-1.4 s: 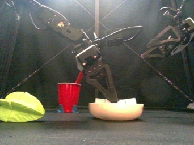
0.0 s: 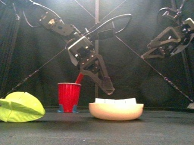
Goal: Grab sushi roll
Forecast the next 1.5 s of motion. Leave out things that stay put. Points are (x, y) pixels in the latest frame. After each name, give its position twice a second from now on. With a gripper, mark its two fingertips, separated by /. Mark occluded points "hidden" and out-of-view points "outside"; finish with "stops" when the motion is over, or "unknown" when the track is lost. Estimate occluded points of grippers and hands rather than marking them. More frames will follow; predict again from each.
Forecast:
left gripper: (109, 95)/(115, 90) (115, 105)/(114, 101) (112, 111)/(111, 107) (112, 110)/(111, 108)

